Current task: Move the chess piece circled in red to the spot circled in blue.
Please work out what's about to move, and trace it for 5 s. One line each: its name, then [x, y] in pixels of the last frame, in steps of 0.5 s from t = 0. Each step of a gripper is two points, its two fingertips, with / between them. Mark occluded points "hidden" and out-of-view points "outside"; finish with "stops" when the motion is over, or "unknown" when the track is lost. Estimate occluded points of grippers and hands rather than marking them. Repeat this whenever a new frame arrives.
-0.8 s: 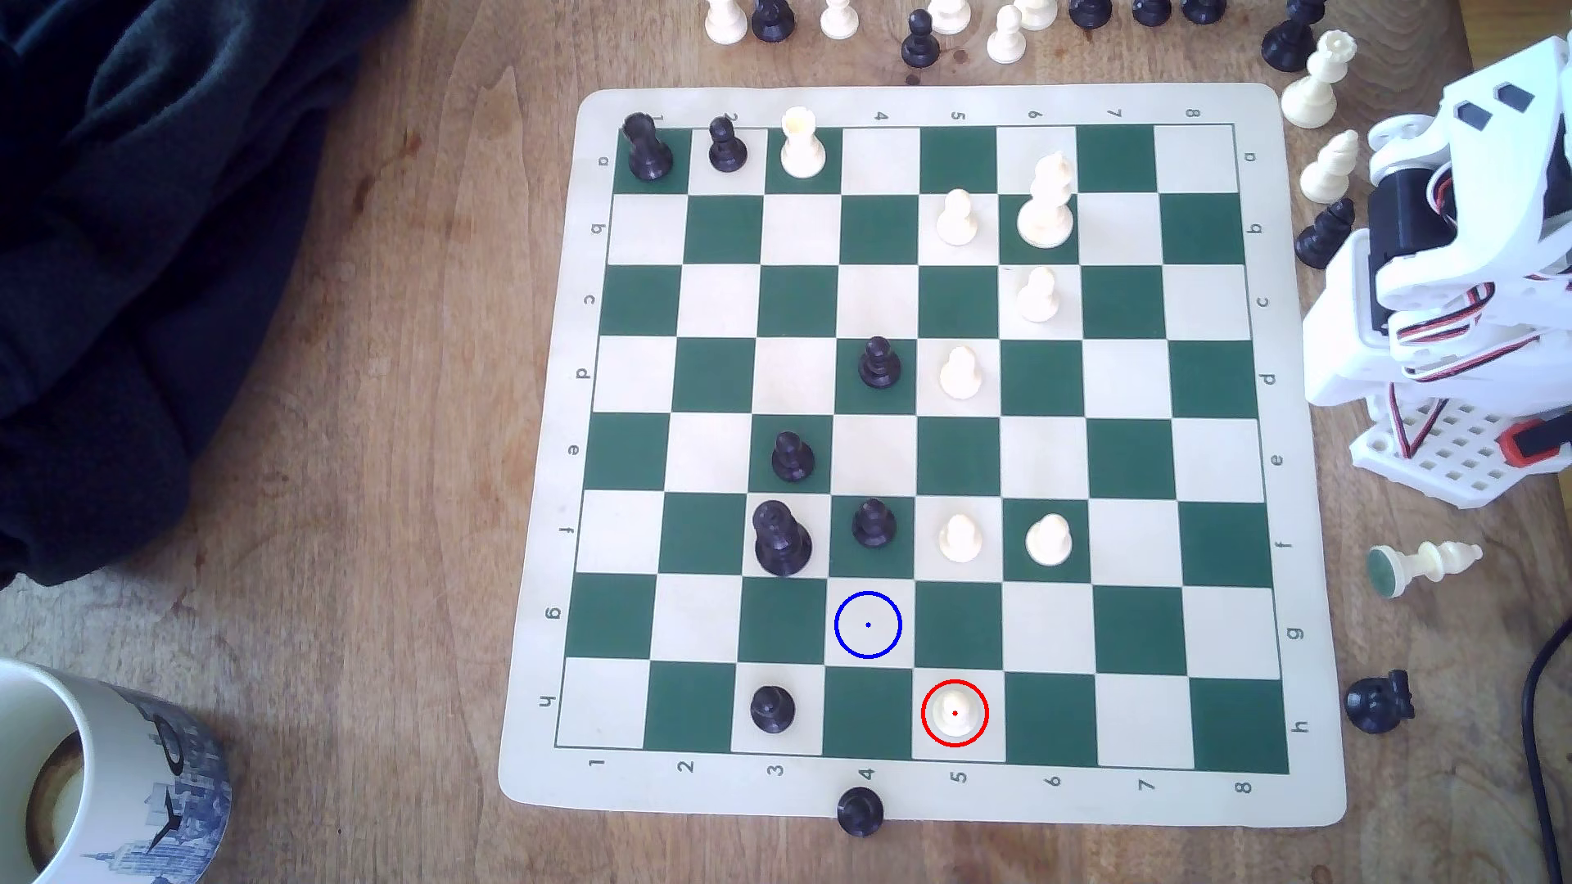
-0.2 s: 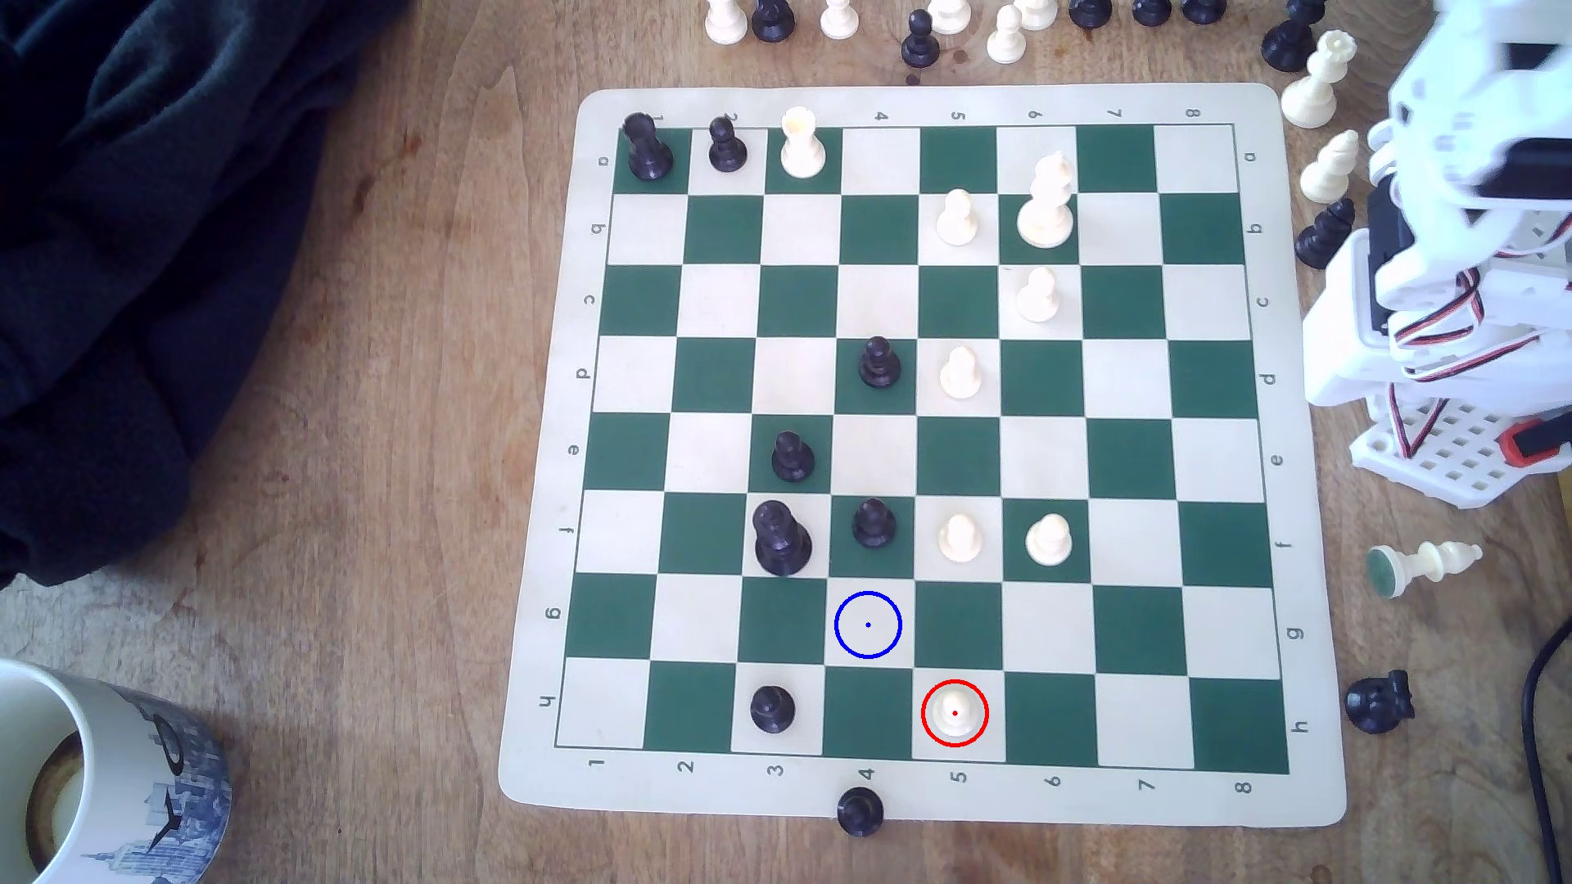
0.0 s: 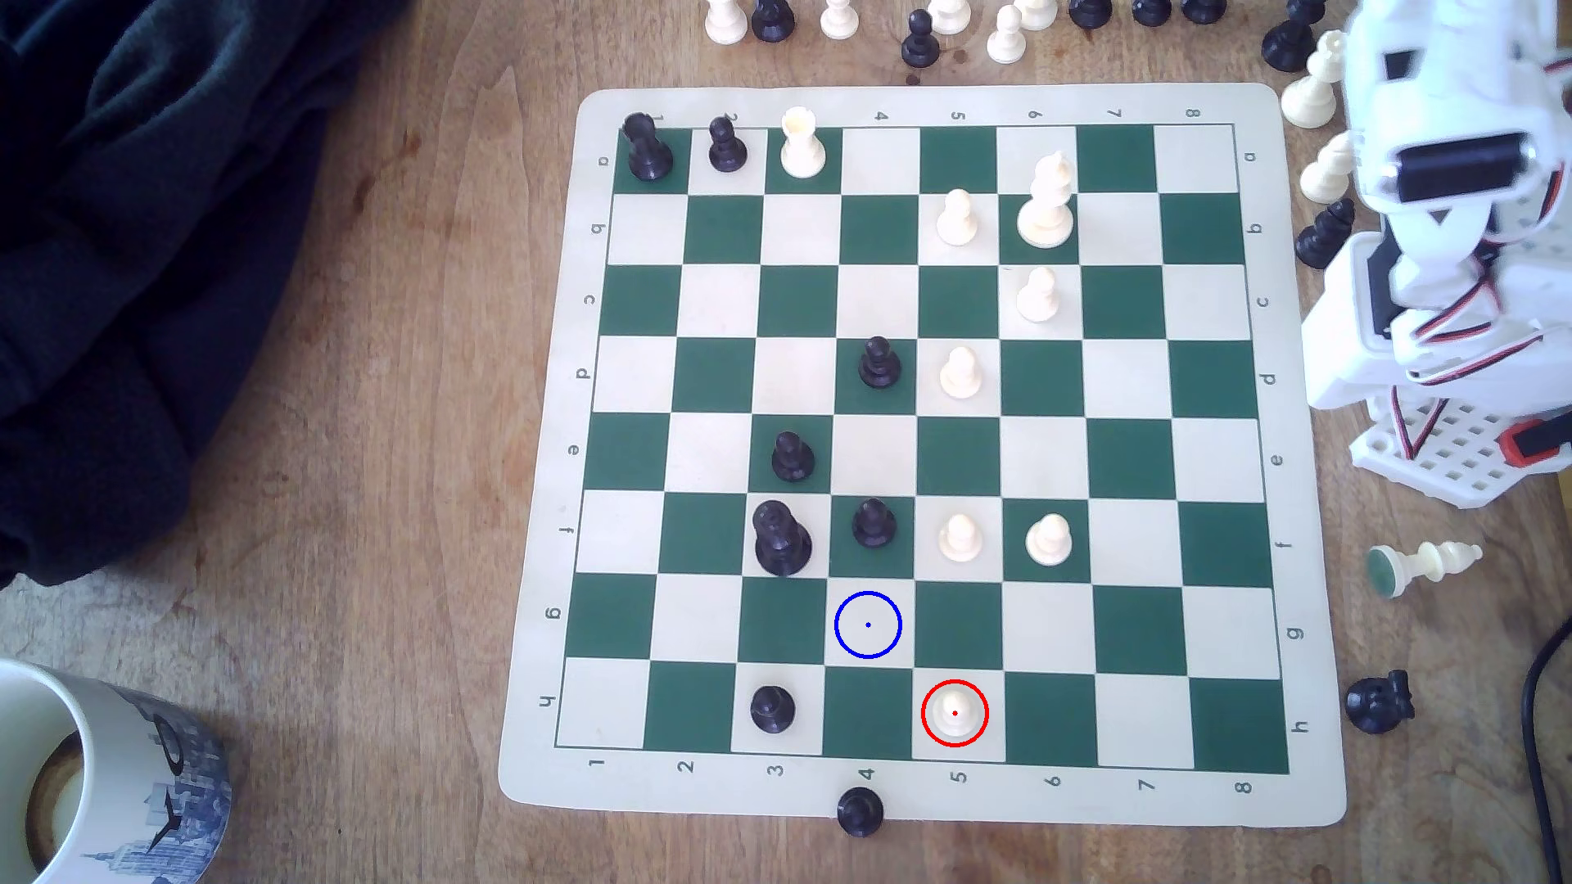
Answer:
gripper: outside [972, 283]/[972, 283] [1010, 536]/[992, 545] [1011, 623]/[970, 655] [1000, 666]/[968, 693] [980, 696]/[948, 724] [981, 697]/[954, 721] [968, 707]/[943, 729] [981, 702]/[969, 713] [943, 675]/[930, 684] [886, 628]/[873, 636]

